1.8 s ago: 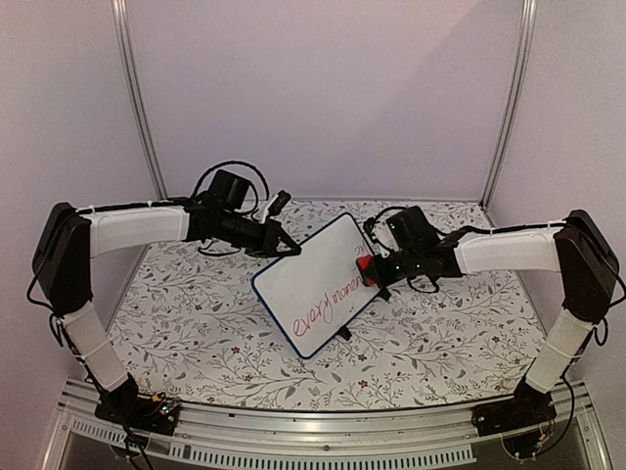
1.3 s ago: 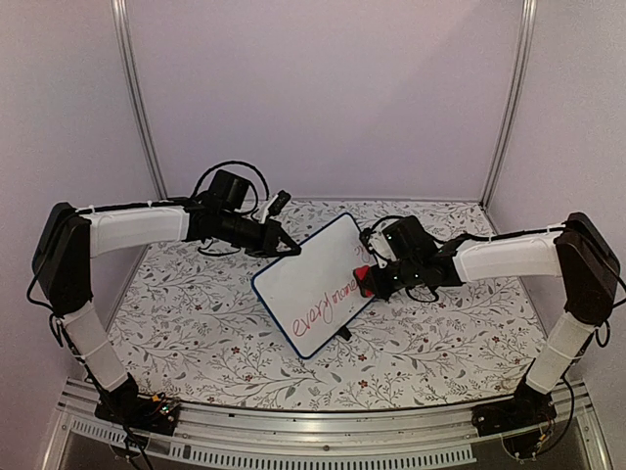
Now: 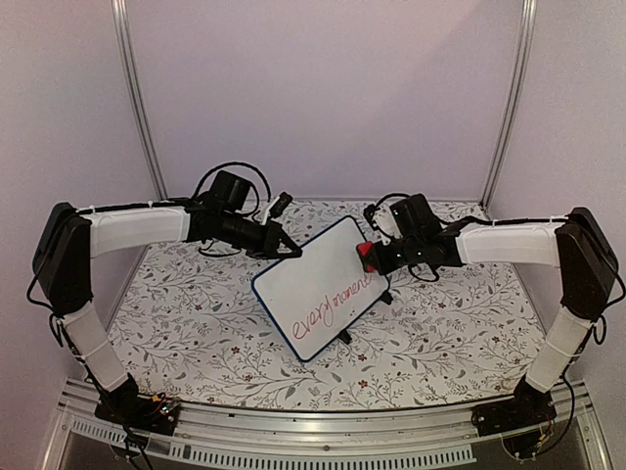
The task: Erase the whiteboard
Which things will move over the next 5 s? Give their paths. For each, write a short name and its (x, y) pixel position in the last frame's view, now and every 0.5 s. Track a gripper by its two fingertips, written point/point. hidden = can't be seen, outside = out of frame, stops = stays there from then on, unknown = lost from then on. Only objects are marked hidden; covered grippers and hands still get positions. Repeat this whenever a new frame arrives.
red and black eraser: (368, 257) (376, 279) (367, 262) (364, 254) (372, 267) (371, 259) (369, 251) (372, 260) (369, 256) (366, 250) (365, 241)
robot's right gripper: (367, 260)/(371, 258) (376, 284)/(381, 282) (366, 264)/(371, 262) (359, 246)/(363, 244) (372, 269)/(377, 267) (378, 276)/(383, 274) (369, 249)/(373, 248) (371, 262)/(375, 260) (374, 272)/(378, 270) (365, 251)/(370, 250) (365, 240)/(370, 239)

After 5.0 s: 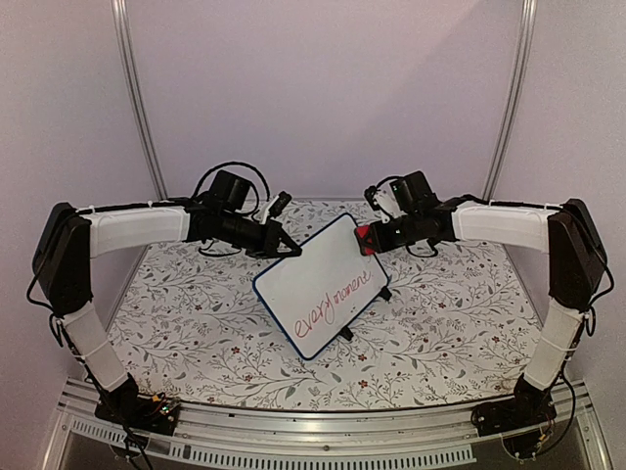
red and black eraser: (365, 240) (372, 253) (371, 251) (371, 249) (367, 237) (373, 243) (380, 265) (380, 275) (378, 276) (373, 267) (377, 279)
robot's right gripper: (366, 241)/(370, 239) (371, 255)/(376, 254) (382, 278)/(387, 277) (377, 260)/(381, 259) (366, 237)/(371, 236) (370, 244)/(375, 243) (383, 268)/(388, 266) (383, 277)/(388, 276) (376, 279)/(381, 278) (368, 258)/(373, 256) (377, 287)/(381, 286)

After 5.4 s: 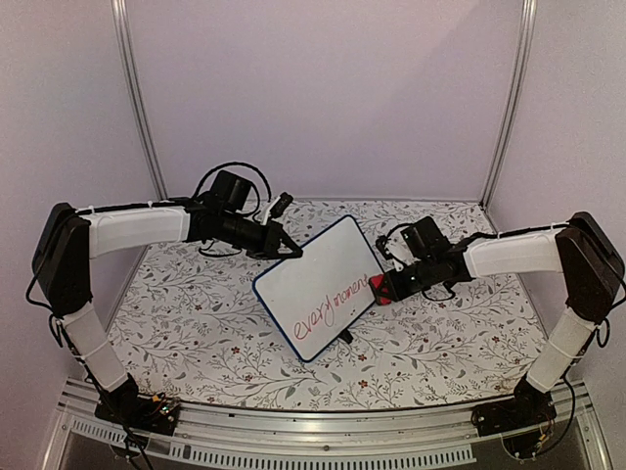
red and black eraser: (380, 289) (385, 294) (381, 282) (377, 274) (377, 283) (377, 292) (374, 292) (368, 284) (369, 287) (373, 299) (372, 301)
robot's right gripper: (379, 292)/(384, 290) (387, 301)/(391, 300) (383, 291)/(388, 289) (375, 272)/(380, 271) (372, 280)/(377, 279) (375, 295)/(379, 293) (374, 303)/(378, 301) (366, 287)/(370, 285) (365, 287)/(369, 285) (371, 304)/(376, 302) (368, 301)/(372, 299)

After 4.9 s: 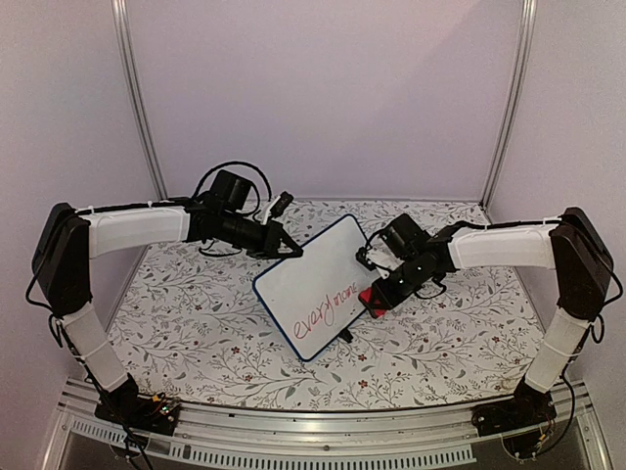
red and black eraser: (373, 303) (366, 290) (366, 296) (367, 301) (361, 293) (359, 294) (364, 309) (355, 305) (343, 299) (349, 310) (357, 322)
robot's right gripper: (371, 305)/(375, 302) (364, 292)/(368, 289) (360, 287)/(364, 284) (367, 308)/(371, 305) (358, 295)/(362, 292) (355, 293)/(358, 289) (365, 314)/(369, 311) (353, 310)/(357, 307) (341, 299)/(345, 295) (349, 313)/(353, 309) (357, 324)/(361, 320)

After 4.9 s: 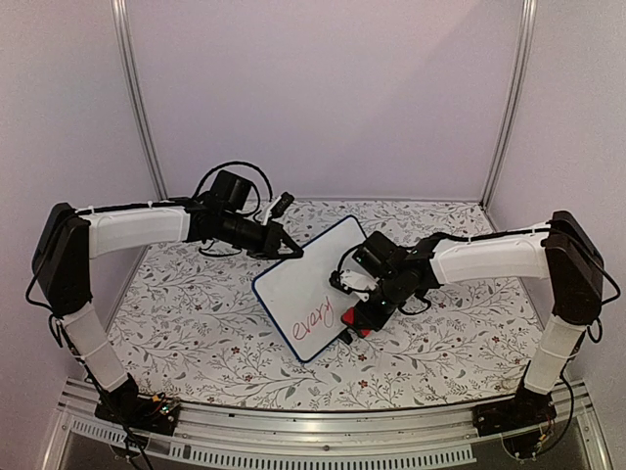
blue-framed whiteboard: (324, 287) (324, 287) (325, 288) (325, 289) (325, 289) (322, 285) (315, 279) (309, 273) stops
red and black eraser: (357, 322) (356, 321) (346, 298) (340, 273) (335, 259) (331, 259) (329, 263) (326, 282) (322, 293) (315, 279) (321, 268)
robot's left gripper: (301, 255)/(301, 255) (301, 255)/(301, 255) (303, 256)/(303, 256) (303, 257)/(303, 257) (303, 257)/(304, 257) (295, 252)/(295, 252) (286, 247)/(287, 247) (284, 245)/(284, 244) stops
robot's right gripper: (357, 324)/(361, 320) (357, 322)/(361, 318) (349, 298)/(353, 295) (338, 272)/(343, 270) (329, 262)/(334, 261) (330, 260)/(336, 259) (328, 266)/(333, 265) (321, 282)/(325, 281) (323, 299)/(327, 298) (313, 278)/(317, 276) (318, 267)/(322, 266)

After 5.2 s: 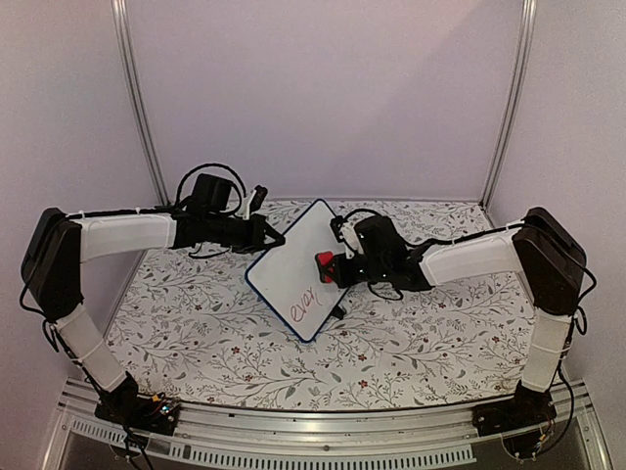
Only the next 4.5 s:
red and black eraser: (326, 267) (330, 268) (321, 284) (314, 291) (311, 296) (307, 301) (304, 307) (300, 311) stops
robot's right gripper: (327, 268)/(332, 267) (328, 270)/(333, 268) (320, 287)/(325, 284) (314, 295)/(318, 291) (311, 300)/(316, 296) (308, 306)/(312, 302) (304, 311)/(309, 306) (301, 315)/(306, 310) stops

